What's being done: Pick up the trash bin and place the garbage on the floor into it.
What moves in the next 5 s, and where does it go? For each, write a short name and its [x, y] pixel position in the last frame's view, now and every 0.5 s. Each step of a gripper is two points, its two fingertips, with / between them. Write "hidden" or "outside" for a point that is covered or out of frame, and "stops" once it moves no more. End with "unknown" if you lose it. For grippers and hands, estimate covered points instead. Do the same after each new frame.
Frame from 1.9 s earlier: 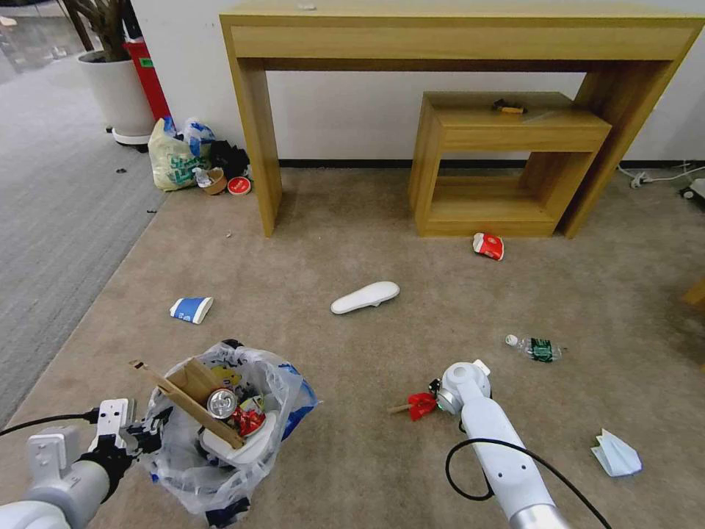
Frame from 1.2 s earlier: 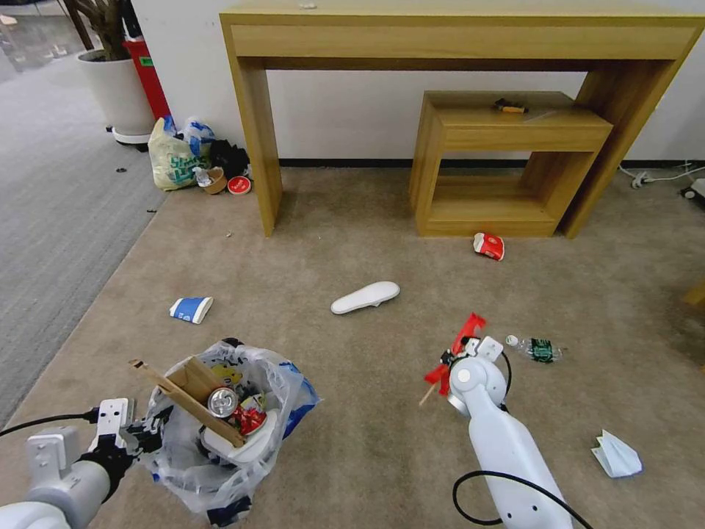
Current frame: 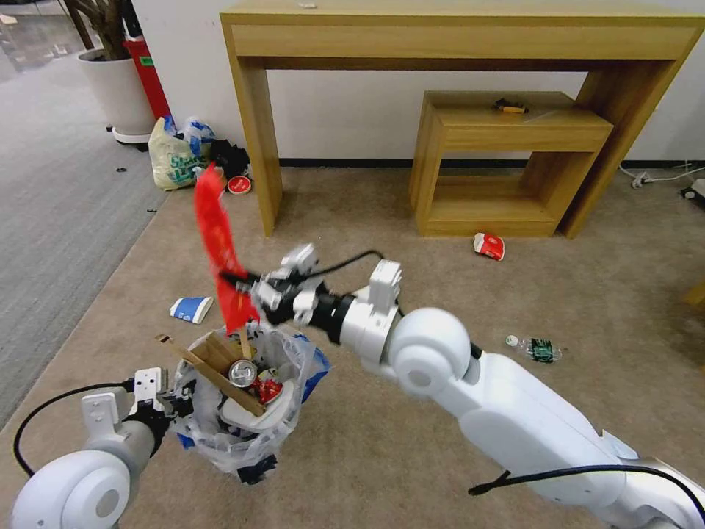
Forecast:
trash bin with plastic liner: [247, 398] [253, 397] [259, 397] [260, 396] [256, 395] [249, 396] [240, 401] [243, 406] [247, 413] [251, 421] [252, 427]
red wrapper with stick: [224, 253] [227, 295] [230, 336] [235, 362] [240, 366] [238, 370] [229, 375] [234, 379] [241, 384] [249, 389] [250, 395]
light blue face mask: [617, 455] [617, 455] [617, 455] [617, 455] [617, 455] [617, 455] [615, 455] [600, 456] [552, 455] [503, 454] [506, 454]
plastic bottle with green label: [536, 348] [536, 348] [536, 348] [536, 348] [536, 348] [536, 348] [535, 348] [522, 349] [483, 349] [444, 348] [446, 348]
white slipper: [366, 298] [366, 298] [366, 298] [366, 298] [366, 298] [366, 298] [365, 298] [355, 298] [320, 298] [286, 298] [289, 298]
robot's left gripper: [191, 384]/[192, 384] [203, 388]/[204, 388] [214, 387]/[215, 387] [212, 386]/[212, 386] [209, 385]/[209, 385] [199, 385]/[199, 385] [185, 390]/[185, 390] [188, 391]/[188, 391] [192, 395]/[193, 395] [197, 402]/[197, 402] [197, 407]/[197, 407]
robot's right gripper: [229, 268]/[229, 268] [230, 342]/[230, 343] [230, 354]/[230, 355] [248, 381]/[246, 383] [269, 354]/[246, 383] [311, 307]/[270, 342] [408, 312]/[365, 329] [462, 318]/[415, 329] [479, 329]/[431, 338] [518, 389]/[474, 395] [537, 448]/[498, 455]

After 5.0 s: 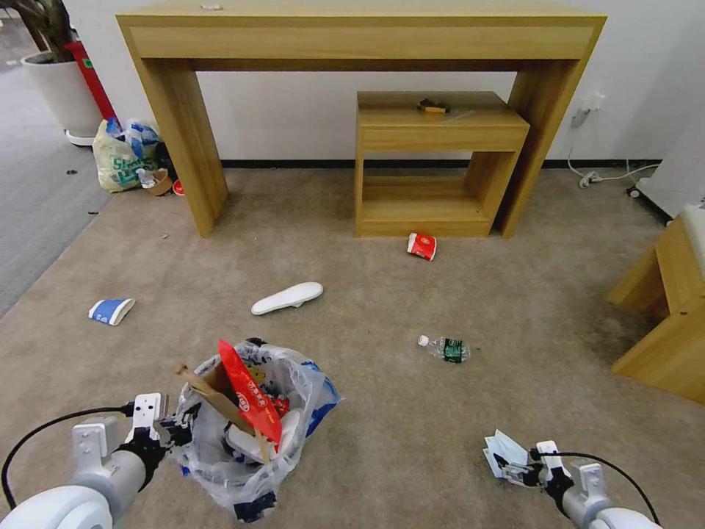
trash bin with plastic liner: [252, 427] [252, 429] [253, 430] [254, 430] [257, 430] [263, 425] [266, 419] [265, 418] stops
red wrapper with stick: [250, 395] [250, 399] [252, 399] [254, 399] [256, 400] [262, 396] [268, 391] [267, 389] [263, 387] [259, 384] [256, 382]
light blue face mask: [506, 454] [501, 454] [497, 454] [488, 401] [418, 340] [307, 350] [273, 395] [270, 412] [266, 431] [262, 430] [259, 429]
robot's left gripper: [197, 407]/[197, 407] [198, 408]/[198, 408] [199, 409]/[199, 409] [200, 409]/[200, 409] [201, 410]/[201, 410] [209, 404]/[209, 404] [217, 398]/[217, 398] [216, 397]/[216, 397] [209, 395]/[209, 395] stops
robot's right gripper: [537, 448]/[498, 455] [513, 449]/[485, 454] [496, 448]/[491, 449] [498, 384]/[498, 384] [412, 320]/[412, 320] [308, 334]/[308, 334] [277, 388]/[277, 388] [279, 387]/[262, 391] [312, 355]/[273, 365] [402, 314]/[360, 325] [484, 320]/[437, 324]

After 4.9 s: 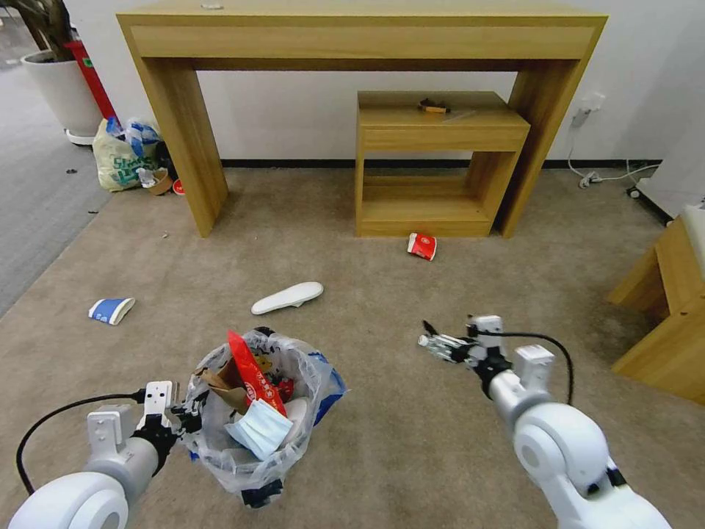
trash bin with plastic liner: [262, 414] [262, 415] [261, 420] [262, 422] [266, 430] [267, 431] [265, 432] [263, 433] [264, 433] [268, 429] [268, 428]
red wrapper with stick: [257, 381] [256, 384] [257, 387] [258, 389] [260, 396] stops
light blue face mask: [259, 429] [258, 431] [259, 434] [260, 438] [262, 445] [262, 447] [261, 447] [260, 449] [261, 449] [264, 445] [263, 443]
plastic bottle with green label: [446, 348] [446, 348] [448, 363] [454, 389] [458, 400] [458, 400] [458, 400] [457, 400] [451, 398] [444, 397] [441, 396]
white slipper: [289, 298] [289, 298] [284, 310] [281, 328] [280, 337] stops
robot's left gripper: [206, 394]/[206, 394] [206, 396]/[206, 396] [207, 398]/[208, 398] [208, 401]/[208, 401] [210, 407]/[210, 407] [210, 409]/[210, 409] [209, 412]/[209, 412] [209, 410]/[209, 410] [209, 411]/[209, 411] [213, 407]/[213, 407] [213, 405]/[213, 405]
robot's right gripper: [473, 317]/[427, 321] [530, 342]/[480, 346] [535, 348]/[484, 350] [528, 351]/[479, 354] [525, 377]/[484, 387] [522, 399]/[490, 420] [504, 394]/[473, 408] [496, 403]/[465, 409] [481, 403]/[452, 408] [470, 400]/[448, 404] [461, 401]/[450, 403]

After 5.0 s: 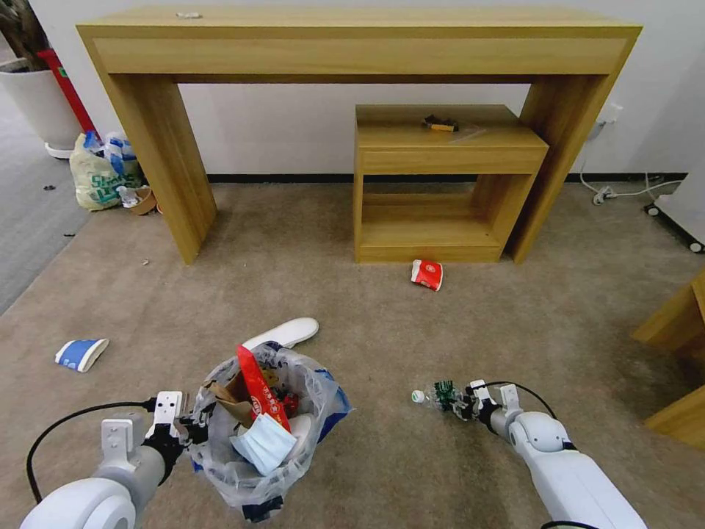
trash bin with plastic liner: [268, 428] [267, 427] [269, 424] [286, 414] [297, 417] [296, 415] [298, 416] [298, 416] [295, 415] [288, 412] [275, 408]
red wrapper with stick: [263, 395] [263, 393] [264, 390] [281, 382] [295, 383] [293, 381] [295, 381] [294, 381] [290, 380] [281, 380] [264, 377]
light blue face mask: [263, 443] [263, 442] [264, 440] [283, 429] [295, 431] [294, 429] [298, 429] [298, 430] [295, 429] [286, 426] [271, 423]
plastic bottle with green label: [441, 396] [455, 376] [448, 312] [350, 303] [292, 365] [296, 384] [303, 379] [308, 374] [310, 375] [298, 375] [283, 371]
robot's left gripper: [213, 405]/[213, 405] [212, 404]/[213, 404] [214, 400]/[214, 400] [237, 390]/[238, 390] [246, 392]/[246, 392] [245, 389]/[245, 389] [247, 388]/[247, 388] [248, 391]/[248, 391] [247, 390]/[247, 390] [238, 390]/[238, 390] [219, 385]/[219, 385]
robot's right gripper: [461, 401]/[450, 403] [468, 387]/[467, 387] [469, 315]/[467, 315] [360, 289]/[359, 291] [307, 353]/[306, 356] [313, 355]/[308, 374] [333, 334]/[317, 379] [342, 313]/[319, 358] [337, 320]/[315, 368] [346, 310]/[321, 355] [436, 280]/[395, 305]

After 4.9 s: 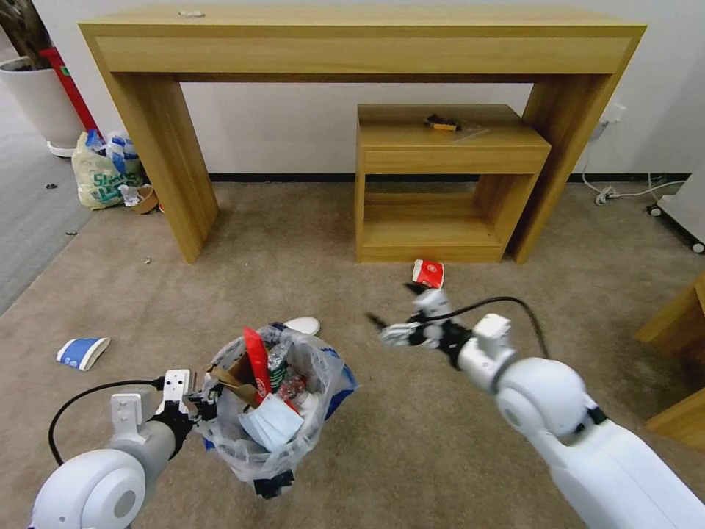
white slipper: [280, 337] [280, 337] [281, 337] [294, 337] [314, 337] [339, 337] [379, 338] [390, 342] [395, 380] stops
robot's right gripper: [401, 286]/[364, 316] [520, 292]/[472, 305] [523, 301]/[473, 312] [512, 306]/[462, 316] [504, 310]/[454, 320] [496, 312]/[447, 322] [495, 313]/[445, 323] [494, 317]/[445, 324] [490, 323]/[442, 329] [461, 393]/[425, 378] [431, 407]/[404, 385]

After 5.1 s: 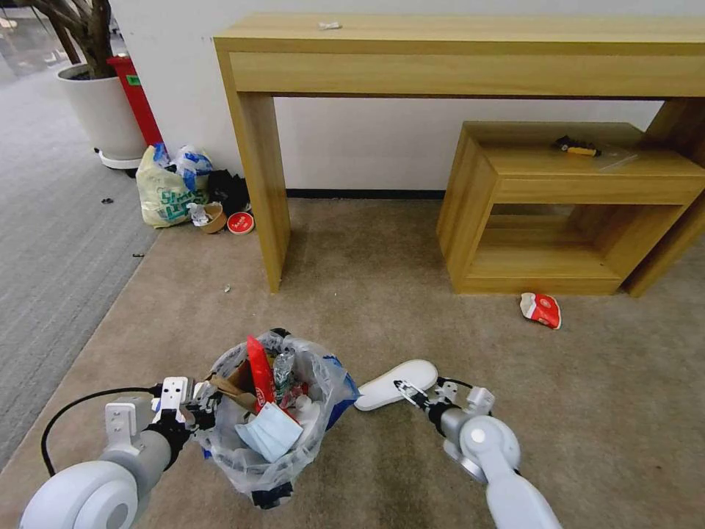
white slipper: [397, 385] [397, 385] [397, 385] [395, 385] [399, 375] [404, 362] [410, 349] [374, 288] [329, 251] [261, 309] [258, 347]
robot's left gripper: [221, 392]/[222, 392] [219, 392]/[219, 392] [221, 392]/[222, 392] [220, 391]/[220, 391] [220, 387]/[220, 387] [222, 386]/[222, 386] [223, 385]/[224, 385] [222, 378]/[222, 378] [229, 374]/[229, 374] stops
robot's right gripper: [424, 405]/[398, 382] [408, 406]/[385, 381] [406, 408]/[384, 384] [403, 401]/[380, 380] [398, 399]/[383, 386] [388, 392]/[384, 389] [400, 361]/[400, 361] [414, 285]/[413, 285] [319, 272]/[318, 273] [264, 338]/[263, 339] [267, 370]/[267, 371]

